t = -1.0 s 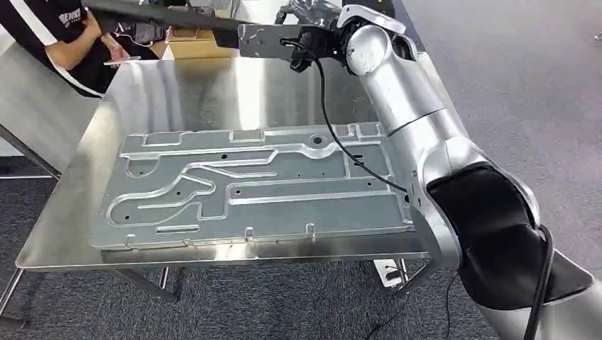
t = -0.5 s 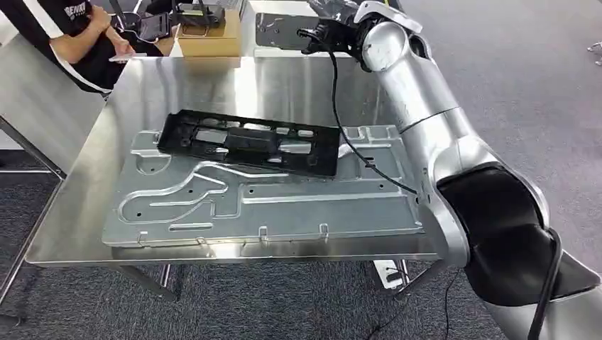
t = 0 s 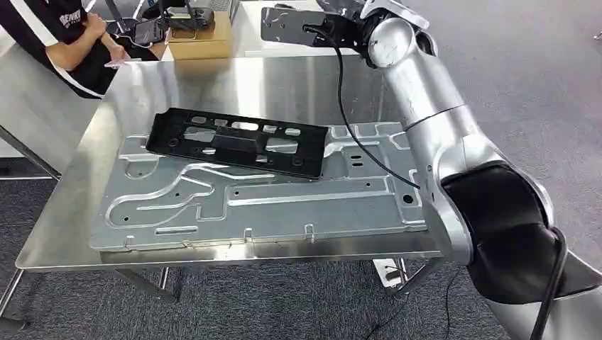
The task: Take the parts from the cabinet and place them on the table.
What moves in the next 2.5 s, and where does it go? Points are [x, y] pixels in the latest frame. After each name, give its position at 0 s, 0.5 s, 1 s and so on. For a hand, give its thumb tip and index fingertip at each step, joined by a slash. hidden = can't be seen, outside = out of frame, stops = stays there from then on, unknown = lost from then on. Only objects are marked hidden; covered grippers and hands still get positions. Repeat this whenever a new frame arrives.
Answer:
black plastic bracket: [238, 143] [243, 139] [243, 130] [240, 114] [237, 95] [247, 78]
human hand on the left: [89, 14]/[98, 16] [90, 10]/[98, 12] [95, 8]/[103, 10] [98, 4]/[106, 5] [98, 0]/[105, 1] outside
human hand on the right: [128, 56]/[121, 66] [130, 52]/[123, 61] [133, 48]/[127, 58] [134, 42]/[128, 51] [134, 33]/[129, 43] [144, 21]/[138, 30]

